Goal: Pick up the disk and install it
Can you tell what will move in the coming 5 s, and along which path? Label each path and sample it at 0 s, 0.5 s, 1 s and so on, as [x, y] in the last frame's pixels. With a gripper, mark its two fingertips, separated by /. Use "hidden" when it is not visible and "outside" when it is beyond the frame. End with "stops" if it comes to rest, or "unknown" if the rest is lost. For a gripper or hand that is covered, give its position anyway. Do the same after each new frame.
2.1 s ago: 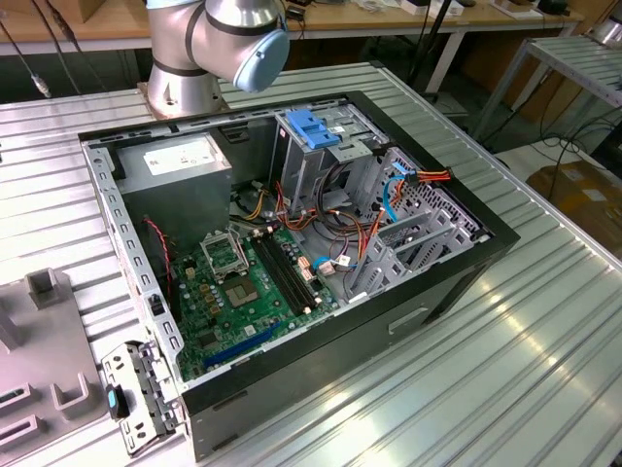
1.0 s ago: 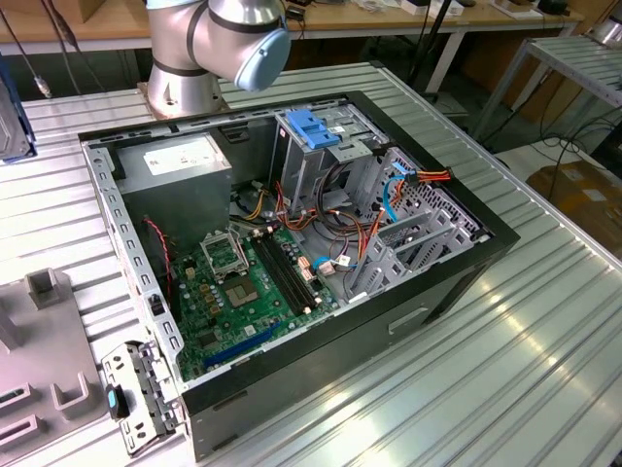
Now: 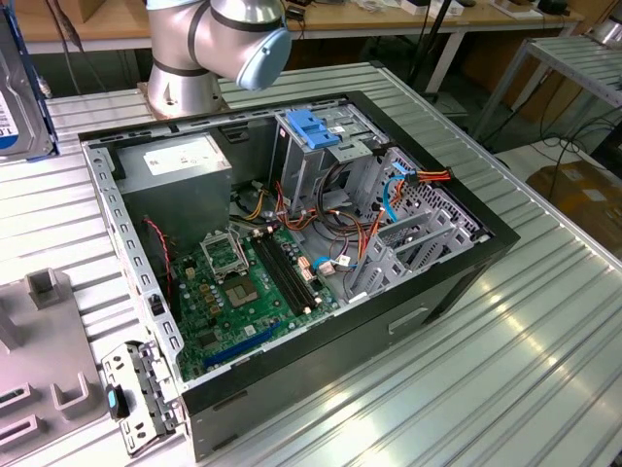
hard disk in blue caddy: [8, 90] [13, 87] [17, 84] [22, 81] [27, 78] [36, 77] [45, 76] [54, 76] [62, 76] [73, 74] [85, 73]
gripper: outside outside outside outside outside outside outside outside [2, 37]/[7, 55] [14, 36]/[20, 54] [32, 35]/[39, 53]

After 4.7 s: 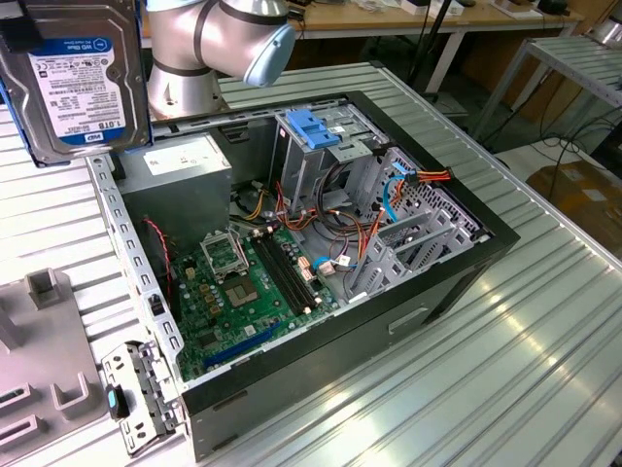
hard disk in blue caddy: [78, 74] [89, 73] [98, 72] [109, 71] [121, 70] [131, 70] [141, 70] [151, 70] [161, 70] [177, 69] [195, 68]
gripper: [22, 36]/[28, 53] [39, 35]/[46, 52] [53, 34]/[61, 51] [66, 33]/[74, 50] [78, 33]/[87, 50] [90, 32]/[99, 49] [99, 35]/[108, 52] [113, 36]/[123, 53] [129, 35]/[140, 51] [147, 34]/[158, 50] [167, 33]/[178, 49]

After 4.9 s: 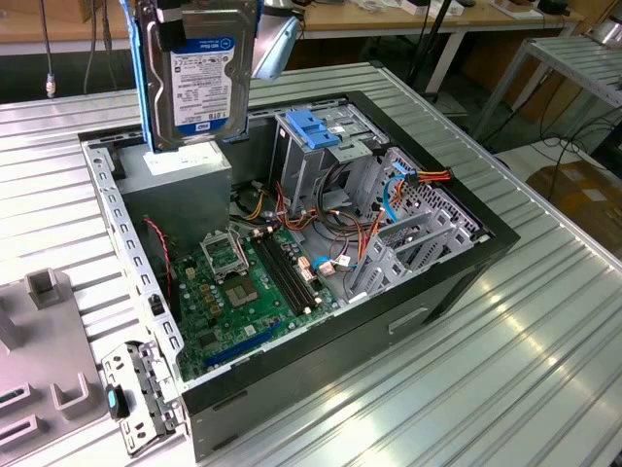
hard disk in blue caddy: [192, 68] [205, 67] [213, 67] [214, 67] [216, 68] [218, 69] [220, 71] [223, 74] [226, 77] [230, 81] [234, 86]
gripper: [163, 33]/[174, 49] [179, 33]/[190, 48] [187, 32]/[198, 47] [187, 32]/[199, 47] [188, 32]/[199, 47] [188, 32]/[200, 47] [192, 37]/[204, 52] [194, 40]/[207, 56] [197, 43]/[209, 59] [199, 46]/[212, 62] [203, 51]/[216, 67]

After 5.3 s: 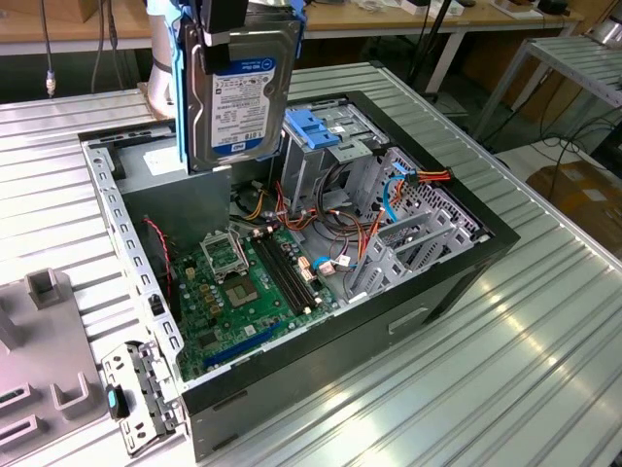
hard disk in blue caddy: [236, 89] [240, 93] [243, 96] [245, 98] [249, 104] [255, 111] [263, 122] [271, 132] [280, 142] [286, 150] [292, 156]
gripper: [205, 54]/[218, 71] [210, 60]/[223, 77] [213, 63]/[226, 81] [214, 65]/[228, 82] [216, 67]/[230, 84] [223, 77]/[238, 95] [231, 86]/[246, 105] [239, 96]/[254, 115] [246, 105]/[263, 125] [255, 116]/[272, 136] [261, 123]/[279, 145]

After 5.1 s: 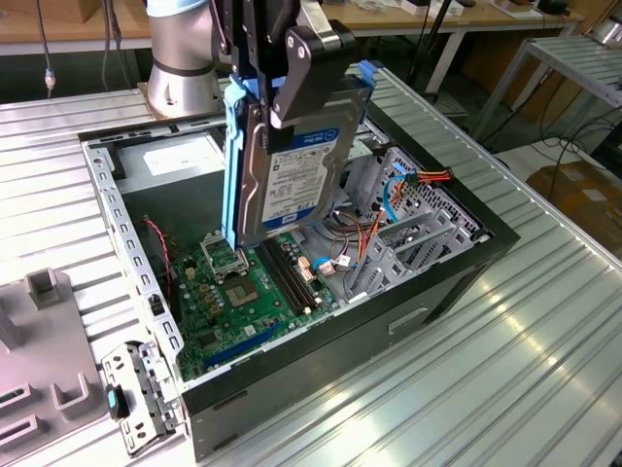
hard disk in blue caddy: [294, 158] [315, 156] [337, 155] [359, 154] [381, 153] [398, 158] [414, 162] [424, 167] [429, 170] [433, 174] [438, 177]
gripper: [263, 125]/[281, 147] [274, 133]/[293, 155] [308, 128]/[326, 149] [344, 123]/[363, 143] [367, 122]/[387, 140] [384, 129]/[404, 147] [406, 134]/[425, 152] [422, 137]/[441, 154] [436, 140]/[455, 157] [436, 146]/[455, 162] [435, 148]/[454, 164]

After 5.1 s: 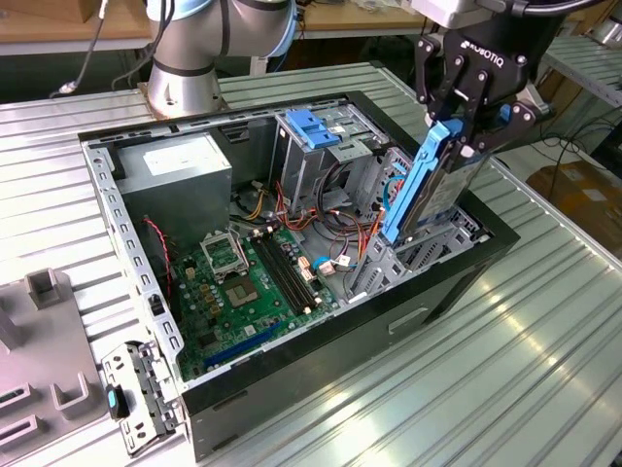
hard disk in blue caddy: [439, 178] [438, 179] [436, 181] [435, 184] [433, 187] [432, 189] [430, 193] [426, 199] [406, 236] [398, 250] [398, 250]
gripper: [435, 148]/[453, 165] [433, 150]/[451, 166] [432, 151]/[450, 167] [430, 154]/[449, 170] [430, 154]/[448, 170] [429, 157]/[446, 173] [425, 164]/[442, 179] [421, 171]/[438, 187] [418, 176]/[435, 192] [414, 173]/[438, 197] [416, 183]/[433, 199]

